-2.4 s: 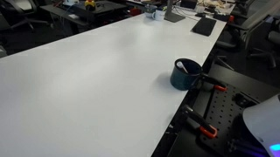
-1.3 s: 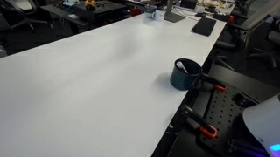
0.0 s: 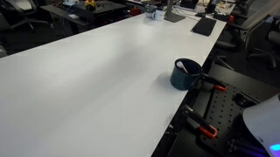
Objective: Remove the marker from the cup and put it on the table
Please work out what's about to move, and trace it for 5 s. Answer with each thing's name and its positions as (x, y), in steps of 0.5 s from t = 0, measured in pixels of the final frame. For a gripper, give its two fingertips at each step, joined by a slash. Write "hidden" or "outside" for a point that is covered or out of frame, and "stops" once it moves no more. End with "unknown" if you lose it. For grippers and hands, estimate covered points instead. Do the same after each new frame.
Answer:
gripper: (193, 4)/(207, 13) (177, 24)/(187, 35) (176, 44)/(188, 54) (172, 47)/(185, 56) (164, 44)/(175, 55) (175, 48)/(189, 57) (173, 49)/(186, 59) (171, 58)/(183, 69) (171, 59)/(183, 70) (171, 57)/(183, 68) (171, 56)/(182, 66)

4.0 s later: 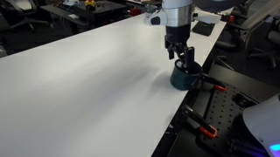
gripper: (171, 59)/(183, 70) (171, 57)/(183, 68) (171, 56)/(182, 66) (173, 59)/(180, 66) (171, 56)/(183, 66) (173, 58)/(181, 65) (172, 54)/(180, 61) (175, 55)/(181, 59) (178, 55)/(186, 60) (178, 55)/(187, 61) (169, 52)/(186, 60)

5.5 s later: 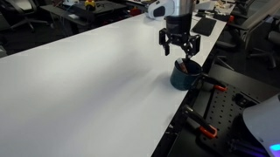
gripper: (167, 55)/(186, 61) (172, 59)/(180, 62) (176, 60)/(176, 60) (172, 58)/(180, 61) (178, 45)/(198, 50) (179, 43)/(200, 49) (172, 60)/(188, 68) (171, 63)/(186, 71) (166, 60)/(180, 69) (151, 35)/(167, 46) (143, 1)/(157, 16)

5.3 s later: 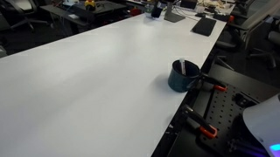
gripper: outside/(154, 16) outside/(145, 11) (180, 4)/(175, 18) (199, 14)/(196, 27) (199, 25)/(194, 35) (191, 38)/(182, 46) (183, 43)/(172, 50) (186, 51)/(175, 58) (185, 56)/(175, 63) (183, 60)/(175, 65) (182, 64)/(179, 66)

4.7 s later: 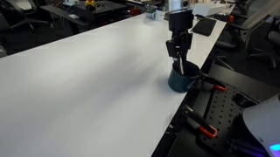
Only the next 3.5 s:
white marker with red cap: (182, 70) (182, 71) (185, 70) (180, 47) (175, 28) (172, 25) (175, 35) (179, 45)
gripper: (183, 62)/(177, 66) (182, 64)/(179, 66) (183, 62)/(181, 64) (188, 36)/(186, 38) (174, 13)/(172, 14) (173, 14)/(171, 16) (176, 30)/(174, 33) (179, 41)/(177, 43)

